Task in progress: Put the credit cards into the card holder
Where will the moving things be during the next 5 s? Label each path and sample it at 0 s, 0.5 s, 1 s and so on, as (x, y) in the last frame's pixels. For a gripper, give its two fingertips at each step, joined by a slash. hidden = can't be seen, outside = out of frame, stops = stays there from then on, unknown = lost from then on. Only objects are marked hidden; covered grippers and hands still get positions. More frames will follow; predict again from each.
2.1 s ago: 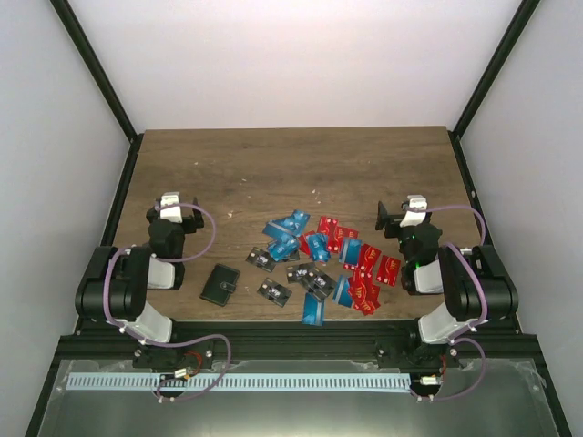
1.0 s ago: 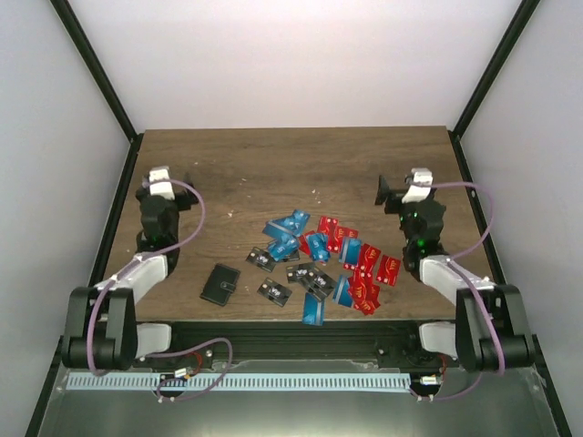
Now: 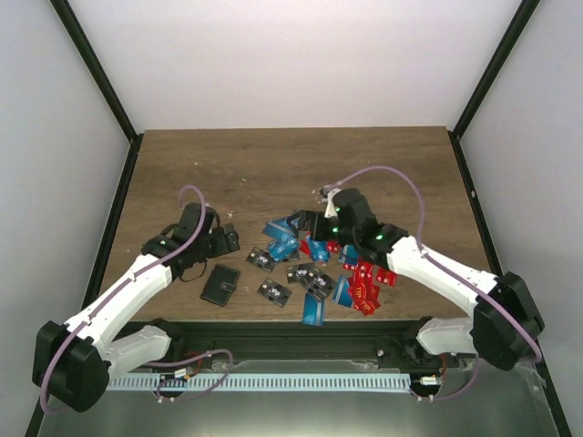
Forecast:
black card holder: (220, 284) (223, 284) (226, 283) (231, 282) (238, 276) (249, 261) (263, 251) (277, 252) (281, 255) (283, 260) (287, 267)
robot's left gripper: (206, 245)/(236, 236) (196, 280)/(221, 268) (212, 289)/(231, 277) (222, 292)/(235, 285) (228, 287)/(229, 286) (230, 274)/(231, 273) (254, 255)/(255, 255) (266, 255)/(266, 255) (268, 258)/(269, 259) (258, 254)/(271, 265) (265, 257)/(271, 271)
robot's right gripper: (287, 221)/(314, 222) (273, 244)/(300, 243) (272, 246)/(299, 245) (268, 254)/(294, 253) (268, 257)/(294, 256) (265, 254)/(291, 249) (284, 241)/(301, 233) (286, 252)/(293, 248) (285, 249)/(286, 249) (288, 253)/(287, 251) (294, 262)/(293, 260)

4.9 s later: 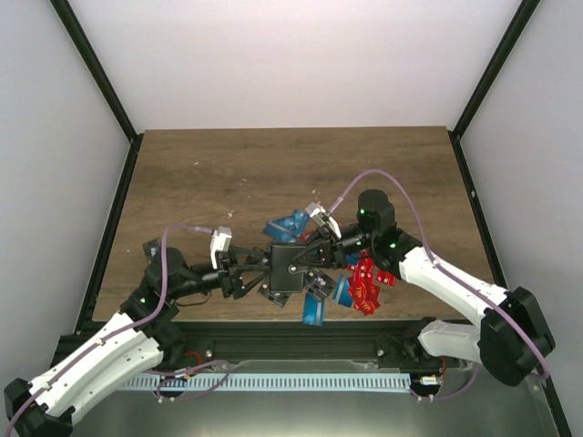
black card holder: (287, 267) (288, 272) (288, 270) (279, 258) (273, 252) (277, 252) (278, 251) (278, 251) (275, 251) (271, 250) (263, 252)
robot's left gripper: (264, 256)/(271, 271) (273, 264)/(275, 273) (282, 274)/(282, 276) (268, 258)/(269, 258) (264, 253)/(265, 253) (272, 252)/(274, 252) (275, 252)/(277, 252) (273, 251)/(275, 252) (272, 251)/(273, 251) (266, 250)/(268, 250) (258, 252)/(259, 253)
robot's right gripper: (293, 261)/(292, 259) (295, 267)/(293, 265) (293, 272)/(291, 269) (285, 251)/(298, 238) (294, 244)/(316, 235) (284, 257)/(306, 249) (280, 256)/(302, 251) (280, 254)/(303, 248) (293, 249)/(317, 244) (314, 247)/(339, 246) (287, 271)/(301, 263)

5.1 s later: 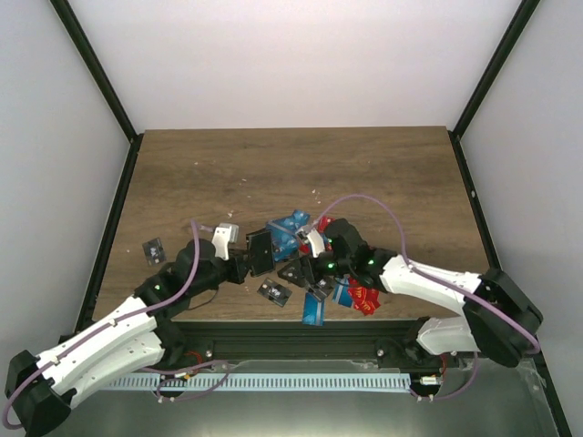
black card holder: (261, 252) (258, 254) (258, 256) (256, 264) (253, 277) (251, 291) (252, 291) (253, 289) stops
robot's left gripper: (255, 253)/(257, 254) (253, 255)/(254, 255) (253, 257)/(255, 257) (250, 264)/(252, 264) (240, 285)/(241, 284) (227, 288)/(246, 282) (243, 290)/(267, 290) (244, 286)/(263, 286) (247, 287)/(266, 287) (235, 283)/(249, 281) (226, 284)/(240, 281)
robot's right gripper: (279, 273)/(293, 265) (269, 258)/(279, 253) (269, 257)/(272, 255) (267, 263)/(267, 263) (263, 289)/(264, 289) (268, 299)/(269, 299) (270, 290)/(270, 290) (271, 291)/(272, 291) (272, 291)/(272, 291) (275, 291)/(275, 291) (279, 287)/(280, 287)

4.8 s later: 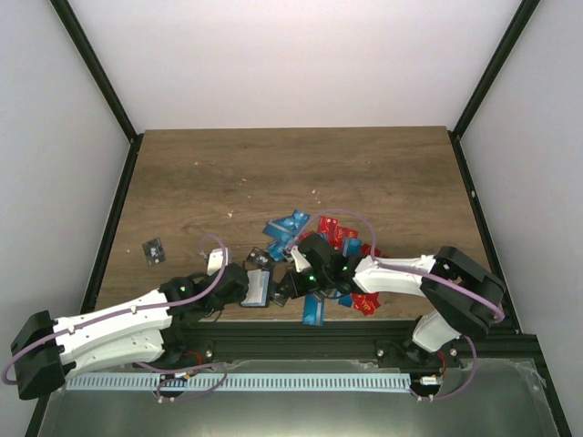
robot's left gripper: (229, 282)/(244, 279) (221, 288)/(233, 285) (216, 287)/(228, 283) (225, 283)/(229, 281) (232, 280)/(236, 279) (235, 279)/(240, 278) (235, 279)/(240, 278) (235, 279)/(240, 278) (230, 280)/(234, 279) (226, 279)/(233, 277) (236, 281)/(242, 279)
robot's right gripper: (277, 290)/(278, 289) (287, 280)/(287, 280) (293, 278)/(293, 278) (286, 274)/(293, 273) (276, 268)/(284, 266) (261, 271)/(270, 270) (258, 278)/(266, 277) (250, 286)/(258, 284) (236, 289)/(244, 288) (234, 288)/(242, 287) (252, 272)/(266, 268)

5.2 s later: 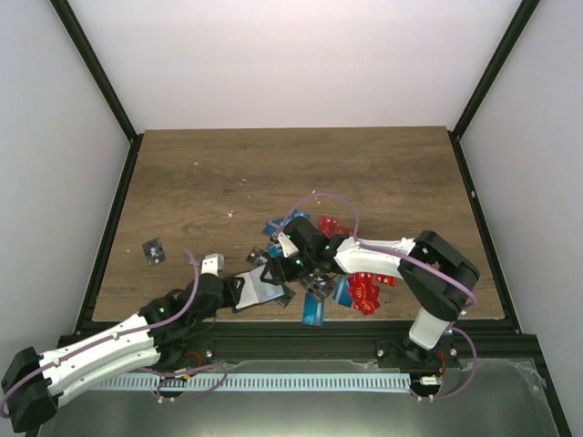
robot's left gripper: (237, 281)/(244, 280) (239, 281)/(245, 280) (238, 279)/(244, 277) (227, 274)/(233, 272) (227, 274)/(233, 272) (229, 273)/(235, 272) (243, 268)/(249, 267) (282, 278)/(289, 279) (277, 270)/(287, 272) (271, 267)/(281, 271) (270, 270)/(280, 274)
robot's right gripper: (261, 278)/(276, 274) (260, 283)/(274, 280) (249, 287)/(261, 283) (230, 297)/(241, 293) (227, 297)/(240, 294) (231, 294)/(247, 289) (253, 272)/(275, 265) (306, 283)/(336, 284) (300, 314)/(333, 314) (297, 321)/(327, 323) (307, 318)/(328, 321)

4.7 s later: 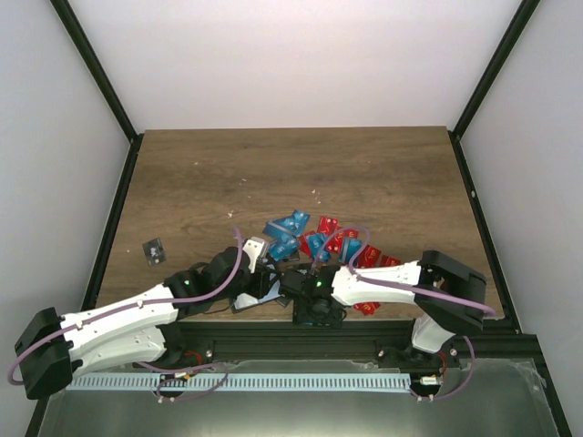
blue credit card: (313, 310) (313, 310) (313, 310) hidden hidden hidden hidden (296, 269) (288, 269) (277, 269) (267, 269)
robot's left gripper: (270, 270)/(280, 274) (270, 271)/(280, 275) (270, 273)/(280, 277) (270, 274)/(279, 277) (269, 274)/(279, 278) (269, 275)/(278, 278) (266, 271)/(281, 276) (275, 264)/(288, 267) (284, 267)/(291, 269) (291, 267)/(291, 267) (265, 273)/(266, 273)
robot's right gripper: (300, 320)/(327, 323) (302, 317)/(327, 319) (302, 322)/(330, 324) (302, 324)/(329, 325) (303, 323)/(326, 324) (304, 320)/(324, 320) (299, 310)/(318, 311) (289, 291)/(309, 290) (286, 282)/(306, 280) (282, 282)/(305, 279) (282, 271)/(312, 267)

